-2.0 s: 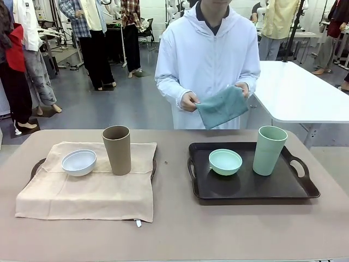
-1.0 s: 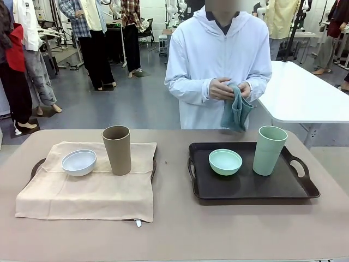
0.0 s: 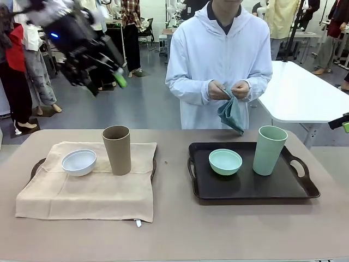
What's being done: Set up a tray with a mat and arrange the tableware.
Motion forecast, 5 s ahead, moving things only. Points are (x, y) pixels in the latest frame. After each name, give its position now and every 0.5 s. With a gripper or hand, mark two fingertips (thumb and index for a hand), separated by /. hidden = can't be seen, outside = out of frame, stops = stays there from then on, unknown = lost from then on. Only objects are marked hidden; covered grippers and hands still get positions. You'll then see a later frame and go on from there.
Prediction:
teal cloth mat: (231, 111) (231, 114) (232, 111) (232, 111) (234, 108) (238, 107) (235, 108) (226, 109) (226, 106) (227, 102) (229, 97)
hand on the left: (225, 88)/(228, 97) (222, 90)/(223, 98) (220, 87)/(221, 96) (224, 80)/(222, 94) (225, 83)/(228, 91) (212, 90)/(215, 95) (197, 92)/(198, 97) (185, 89)/(185, 94) (194, 80)/(196, 86) (208, 69)/(213, 77) (223, 58)/(230, 67)
hand on the right: (233, 87)/(231, 91) (225, 89)/(227, 93) (224, 88)/(226, 92) (227, 87)/(226, 91) (232, 82)/(232, 86) (251, 81)/(257, 83) (264, 86)/(271, 90) (265, 95)/(268, 101) (257, 88)/(259, 94) (248, 77)/(249, 83) (238, 66)/(239, 71)
robot's left gripper: (121, 86)/(97, 95) (161, 120)/(136, 122) (177, 123)/(152, 124) (177, 124)/(152, 126) (203, 126)/(178, 126) (219, 127)/(194, 127) (215, 125)/(191, 126) (217, 131)/(193, 131) (222, 142)/(199, 142) (220, 146)/(197, 145) (222, 153)/(199, 152)
robot's right gripper: (331, 127)/(344, 128) (324, 133)/(337, 136) (323, 135)/(335, 139) (319, 135)/(332, 140) (301, 141)/(311, 157) (296, 141)/(307, 158) (296, 139)/(306, 156) (293, 137)/(297, 150) (277, 138)/(282, 150) (271, 142)/(276, 155) (265, 143)/(272, 156)

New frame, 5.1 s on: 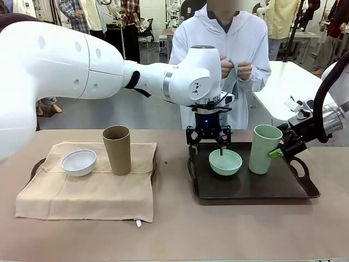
light green bowl: (225, 162) (225, 162) (225, 162) (227, 163) (228, 161) (230, 146) (235, 112) (235, 107) stops
tall light green cup: (264, 148) (262, 149) (261, 150) (261, 151) (262, 149) (274, 132) (298, 99) (304, 92) stops
teal cloth mat: (229, 96) (229, 97) (229, 98) (230, 100) (232, 100) (235, 98) (231, 89) (229, 84) (238, 106) (249, 136) (260, 166)
hand on the left: (226, 56)/(233, 65) (230, 60)/(234, 67) (233, 64)/(235, 68) (234, 67)/(236, 71) (229, 70)/(231, 74) (204, 69)/(205, 74) (188, 49)/(188, 55) (184, 40)/(185, 45) (190, 76)/(192, 82) (198, 123)/(201, 132) (206, 171)/(210, 181)
hand on the right: (236, 64)/(237, 69) (237, 65)/(238, 70) (238, 66)/(239, 71) (239, 69)/(240, 73) (244, 71)/(246, 75) (264, 69)/(269, 72) (285, 50)/(282, 55) (286, 38)/(282, 43) (300, 75)/(300, 80) (319, 125)/(324, 128) (337, 175)/(347, 177)
robot's left gripper: (221, 154)/(199, 153) (221, 156)/(199, 156) (217, 162)/(206, 162) (217, 163)/(207, 163) (213, 163)/(212, 163) (214, 148)/(213, 148) (216, 109)/(215, 109) stops
robot's right gripper: (263, 144)/(270, 156) (256, 147)/(264, 160) (253, 154)/(256, 159) (253, 154)/(256, 160) (254, 150)/(261, 162) (265, 133)/(274, 145) (289, 95)/(301, 109) (292, 91)/(305, 105) stops

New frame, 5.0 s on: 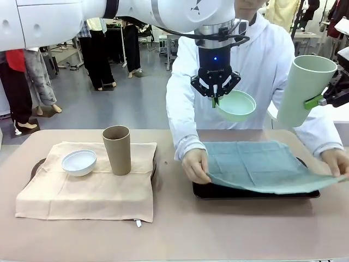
light green bowl: (236, 106) (236, 106) (236, 106) (236, 106) (236, 106) (231, 117) (227, 135) (227, 143) (226, 146) (222, 154) (221, 161)
tall light green cup: (305, 90) (305, 90) (305, 90) (305, 90) (305, 90) (299, 106) (288, 131) (282, 141) (279, 144) (273, 154) (269, 157)
teal cloth mat: (260, 166) (257, 171) (255, 176) stops
hand on the left: (206, 171)/(210, 181) (198, 154)/(198, 160) (190, 136)/(185, 139) (187, 133)/(183, 136) (184, 129)/(180, 133) (183, 128)/(180, 132) (179, 128)/(176, 132) (173, 128)/(169, 132) stops
hand on the right: (337, 175)/(347, 177) (307, 156)/(316, 158) (277, 137)/(285, 139) (264, 133)/(269, 136) (251, 129)/(254, 133) (246, 127)/(249, 132) (243, 127)/(246, 131) (234, 126)/(237, 131) (228, 126)/(232, 130) stops
robot's left gripper: (217, 107)/(215, 107) (217, 107)/(215, 107) (217, 107)/(215, 107) (217, 107)/(215, 107) (217, 107)/(215, 107) (214, 114)/(213, 114) (207, 139)/(206, 139) (210, 147)/(209, 148) (211, 147)/(210, 147) (207, 155)/(206, 155) (207, 163)/(206, 163)
robot's right gripper: (292, 91)/(304, 106) (292, 91)/(304, 106) (292, 91)/(304, 106) (292, 91)/(304, 106) (292, 91)/(304, 106) (287, 104)/(300, 119) (276, 131)/(288, 146) (270, 141)/(281, 155) (270, 142)/(281, 156) (262, 153)/(274, 167) (259, 155)/(271, 169)

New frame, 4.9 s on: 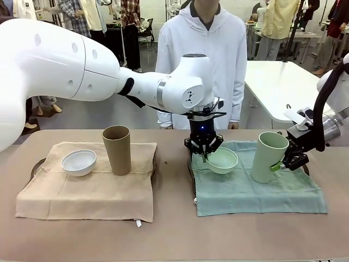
robot's left gripper: (207, 161)/(206, 161) (208, 166)/(207, 166) (213, 159)/(200, 160) (214, 144)/(192, 146) (208, 124)/(183, 124) (200, 105)/(173, 104) (199, 104)/(171, 103) (199, 104)/(172, 103) (199, 104)/(172, 103) (198, 105)/(171, 104) (155, 97)/(129, 99)
robot's right gripper: (259, 156)/(271, 169) (259, 155)/(271, 169) (267, 152)/(280, 167) (294, 140)/(301, 151) (307, 125)/(300, 134) (319, 114)/(302, 121) (319, 109)/(300, 115) (319, 111)/(300, 116) (319, 111)/(300, 116) (319, 112)/(300, 117) (327, 122)/(307, 125)

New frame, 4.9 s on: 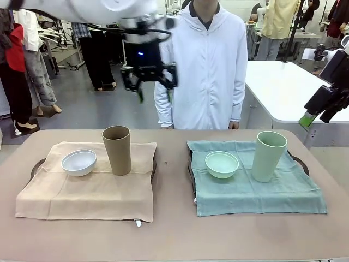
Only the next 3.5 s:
robot's left gripper: (167, 101)/(141, 102) (110, 88)/(85, 95) (72, 90)/(55, 107) (46, 92)/(33, 114) (51, 93)/(37, 114) (31, 102)/(21, 124) (12, 113)/(7, 136) (12, 113)/(8, 135)
robot's right gripper: (324, 121)/(304, 125) (344, 119)/(325, 113) outside outside outside outside outside outside

